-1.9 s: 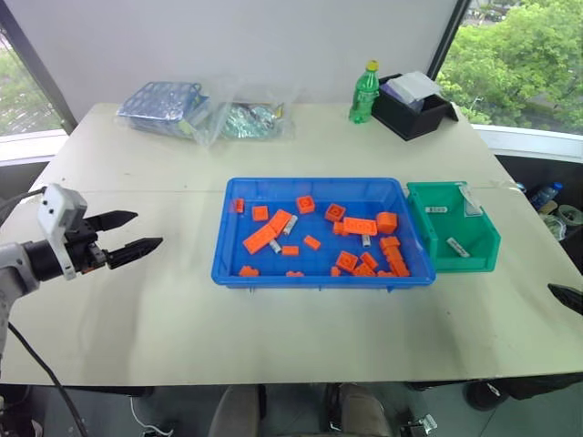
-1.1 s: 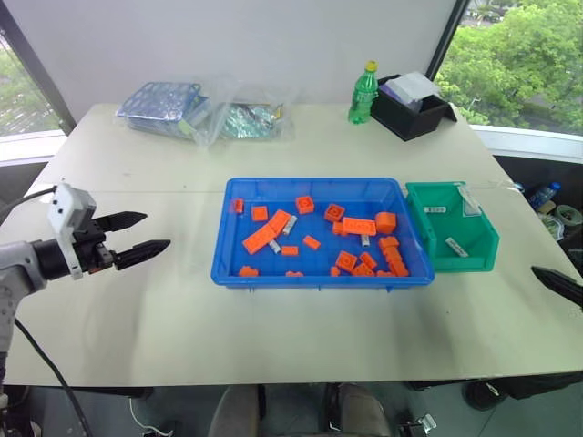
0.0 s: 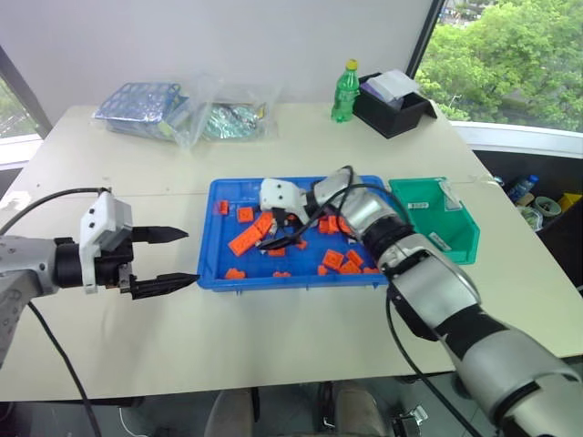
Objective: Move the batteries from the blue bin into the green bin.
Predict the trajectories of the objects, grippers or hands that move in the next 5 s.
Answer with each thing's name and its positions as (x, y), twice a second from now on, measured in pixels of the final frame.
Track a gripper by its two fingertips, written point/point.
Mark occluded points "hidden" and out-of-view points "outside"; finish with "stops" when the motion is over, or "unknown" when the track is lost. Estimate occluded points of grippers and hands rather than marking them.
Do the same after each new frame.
gray battery: (260, 245) hidden (260, 245) (259, 244) (259, 244) (259, 245) (260, 249) (401, 202) (434, 237) hidden hidden
long orange brick: (245, 240) (244, 240) (239, 238) (241, 231) (241, 227) (242, 227) (242, 226) (246, 225) (248, 225) (245, 226) (242, 226)
left gripper: (189, 235)/(200, 276) (186, 233)/(199, 273) (183, 222)/(199, 259) (195, 218)/(210, 254) (204, 215)/(218, 252) (206, 217)/(219, 255) (209, 217)/(221, 254) (238, 198)/(251, 239) (245, 198)/(257, 239) (231, 202)/(243, 241) (223, 202)/(238, 241)
right gripper: (257, 247)/(261, 210) (242, 257)/(248, 224) (244, 243)/(250, 221) (257, 229)/(263, 218) (258, 245)/(278, 221) (249, 257)/(262, 232) (255, 250)/(261, 245) (396, 208)/(404, 202) (429, 217)/(458, 196) (313, 225)/(334, 205) (274, 233)/(294, 210)

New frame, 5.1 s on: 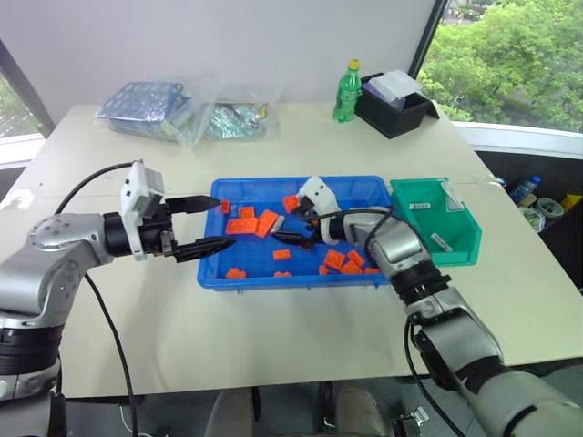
gray battery: (277, 225) (278, 224) (279, 223) (277, 224) (277, 224) (282, 214) hidden hidden hidden hidden hidden
long orange brick: (265, 224) (268, 219) (271, 212) stops
long orange brick: hidden hidden hidden hidden hidden hidden (351, 224) (352, 224) (352, 224) (350, 223) (332, 224)
left gripper: (221, 202)/(237, 240) (217, 201)/(232, 240) (216, 198)/(232, 237) (217, 195)/(233, 235) (217, 194)/(232, 235) (220, 196)/(235, 235) (241, 195)/(252, 234) (261, 191)/(271, 230) (266, 194)/(274, 236) (265, 198)/(274, 242) (262, 197)/(273, 240)
right gripper: (271, 234)/(291, 211) (261, 232)/(279, 208) (267, 227)/(288, 207) (271, 234)/(291, 214) (266, 234)/(283, 213) (273, 222)/(290, 208) (359, 199)/(388, 193) (441, 198)/(481, 198) (354, 224)/(372, 198) (340, 239)/(347, 207) (338, 236)/(348, 208)

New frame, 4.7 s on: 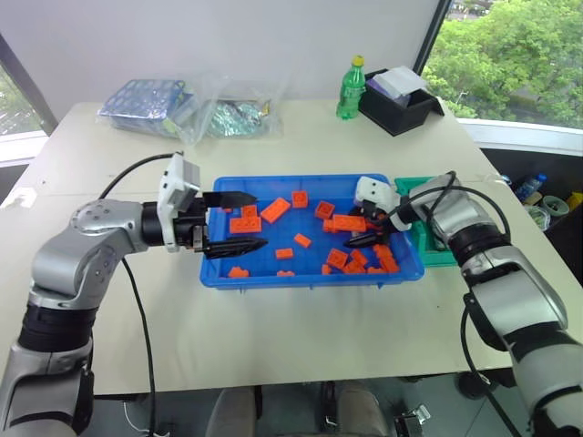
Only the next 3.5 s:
gray battery: (355, 235) (355, 235) (355, 234) (359, 230) (379, 212) (400, 193) (442, 180) hidden
long orange brick: (349, 223) (320, 225) (291, 227) (275, 229) (278, 230) (282, 231) stops
left gripper: (258, 198)/(269, 241) (265, 196)/(276, 239) (273, 194)/(283, 236) (283, 193)/(291, 236) (282, 196)/(289, 239) (280, 200)/(287, 243) (275, 201)/(282, 245) (259, 201)/(264, 243)
right gripper: (343, 244)/(349, 212) (335, 231)/(348, 205) (328, 219)/(347, 197) (339, 216)/(362, 196) (365, 205)/(383, 191) (392, 193)/(405, 185) (442, 194)/(453, 187) (466, 234)/(485, 219)

